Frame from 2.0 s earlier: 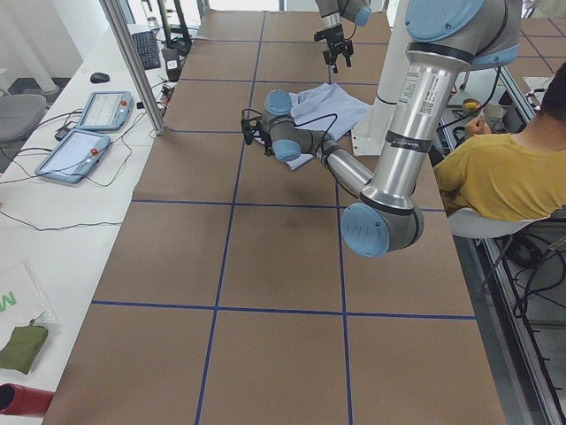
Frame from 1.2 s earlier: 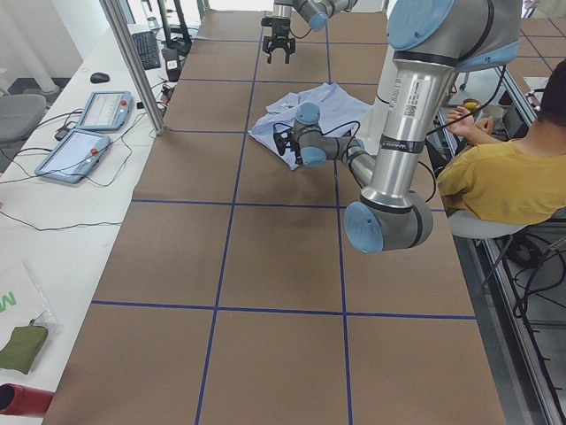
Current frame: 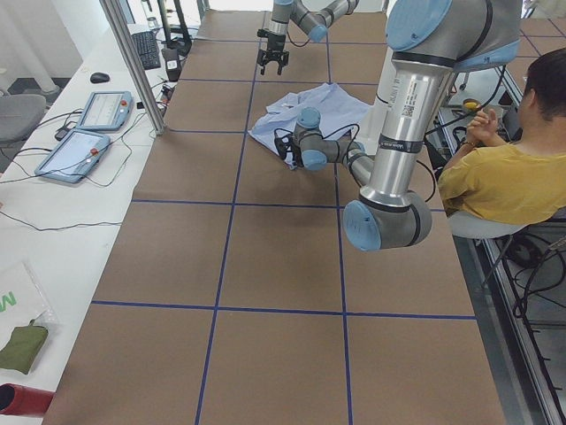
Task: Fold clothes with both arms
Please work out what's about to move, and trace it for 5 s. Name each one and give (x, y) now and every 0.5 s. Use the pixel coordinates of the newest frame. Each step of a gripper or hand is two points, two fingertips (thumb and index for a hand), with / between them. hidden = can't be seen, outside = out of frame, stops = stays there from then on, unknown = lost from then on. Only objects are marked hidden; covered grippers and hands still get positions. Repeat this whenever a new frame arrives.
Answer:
light blue shirt: (310, 121) (297, 127) (284, 132) (275, 134) stops
robot's left gripper: (295, 163)/(295, 162) (272, 162)/(272, 162) (226, 160)/(226, 159) (214, 148)/(214, 148) (205, 150)/(206, 141) (206, 158)/(207, 145) stops
robot's right gripper: (264, 78)/(280, 78) (267, 88)/(281, 87) (266, 96)/(280, 96) (266, 109)/(276, 107) (278, 121)/(283, 113) (285, 124)/(286, 111) (298, 127)/(295, 114) (309, 127)/(305, 113) (311, 124)/(305, 109) (308, 112)/(303, 98) (307, 103)/(302, 89)

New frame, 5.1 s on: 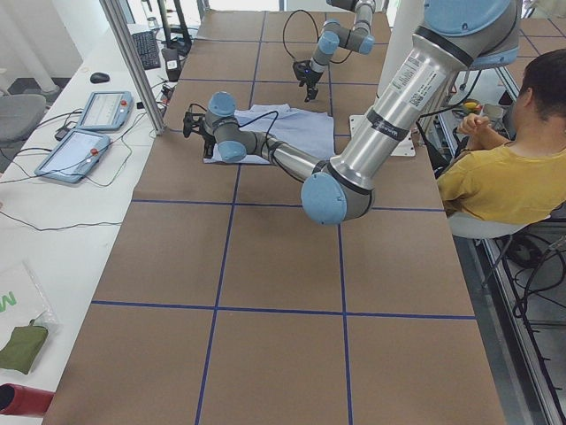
person's hand: (480, 119)/(470, 115) (481, 121)/(471, 119) (483, 123)/(475, 121) (485, 126)/(480, 124) (487, 127)/(482, 125) (487, 127)/(482, 125) (485, 127)/(481, 125) (487, 128)/(482, 126) stops
robot's right gripper: (307, 102)/(302, 88) (297, 109)/(292, 95) (293, 117)/(289, 102) (289, 113)/(285, 99) (287, 102)/(282, 88) (289, 102)/(287, 88) (302, 108)/(309, 99) (311, 113)/(323, 111) (315, 114)/(327, 113) stops

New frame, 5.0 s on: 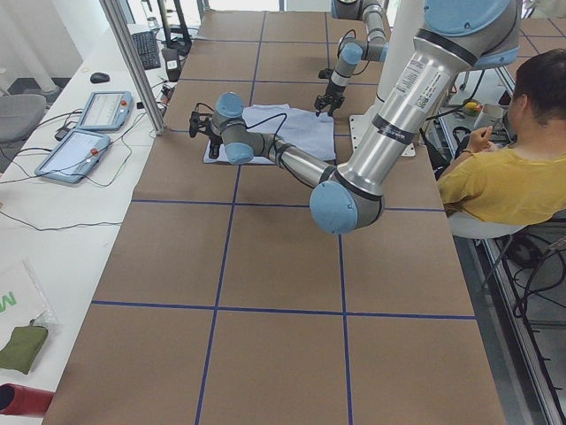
person's hand: (491, 129)/(486, 127) (491, 129)/(486, 127) (492, 129)/(486, 127) (493, 129)/(487, 127) (494, 129)/(489, 127) (496, 129)/(491, 127) (490, 128)/(484, 125) (482, 126)/(477, 123) stops
robot's left gripper: (212, 156)/(214, 142) (212, 156)/(214, 142) (212, 155)/(214, 141) (212, 155)/(214, 141) (216, 153)/(216, 139) (252, 152)/(248, 138) (301, 156)/(294, 144) (328, 161)/(321, 151) (335, 161)/(329, 153) (332, 155)/(332, 155) (335, 140)/(335, 140)
robot's right gripper: (318, 116)/(330, 115) (318, 117)/(330, 116) (320, 118)/(328, 117) (323, 118)/(326, 118) (324, 117)/(325, 117) (324, 116)/(324, 116) (324, 115)/(324, 115) (324, 114)/(324, 114) (324, 114)/(324, 114) (323, 114)/(324, 114) (324, 103)/(324, 103)

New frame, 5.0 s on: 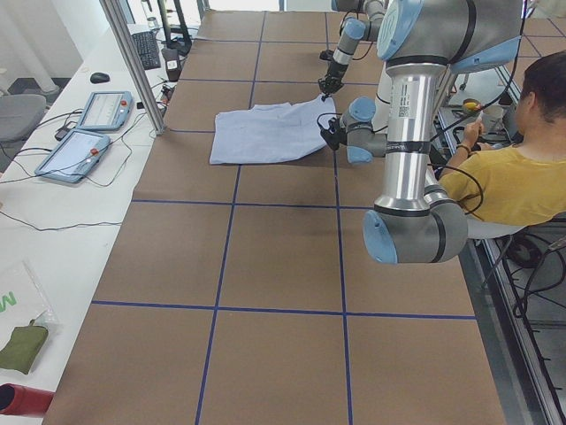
light blue shirt: (274, 133) (278, 132) (282, 132) (278, 132) (272, 133) (267, 134) (265, 134) (263, 135) (260, 135) stops
robot's left gripper: (335, 137)/(335, 137) (340, 116)/(340, 116) (338, 118)/(338, 118) (307, 123)/(307, 123) (279, 122)/(279, 122) (258, 131)/(258, 130) (242, 143)/(241, 143) (229, 158)/(228, 156) (220, 169)/(217, 153) (209, 186)/(212, 170) (194, 220)/(205, 203)
robot's right gripper: (324, 100)/(324, 100) (324, 85)/(324, 85) (325, 80)/(325, 80) (294, 82)/(295, 83) (273, 88)/(273, 88) (251, 97)/(252, 97) (237, 110)/(238, 110) (226, 110)/(234, 110) (215, 96)/(231, 96) (220, 76)/(233, 73) (240, 47)/(246, 41)

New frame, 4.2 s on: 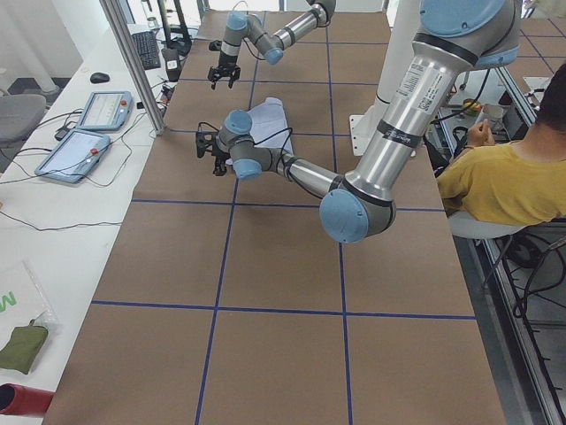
robot's left gripper: (216, 172)/(215, 155) (203, 198)/(209, 181) (190, 233)/(205, 213) (200, 255)/(218, 232) (195, 271)/(215, 248) (198, 282)/(216, 256) (202, 286)/(220, 260) (205, 288)/(222, 261) (206, 286)/(223, 259) (215, 273)/(233, 247) (220, 279)/(237, 253)
robot's right gripper: (215, 91)/(230, 90) (226, 64)/(236, 59) (248, 39)/(252, 31) (263, 22)/(263, 14) (270, 16)/(270, 10) (269, 15)/(269, 8) (269, 13)/(269, 7) (270, 13)/(270, 6) (272, 14)/(272, 7) (278, 16)/(278, 9) (277, 17)/(277, 9)

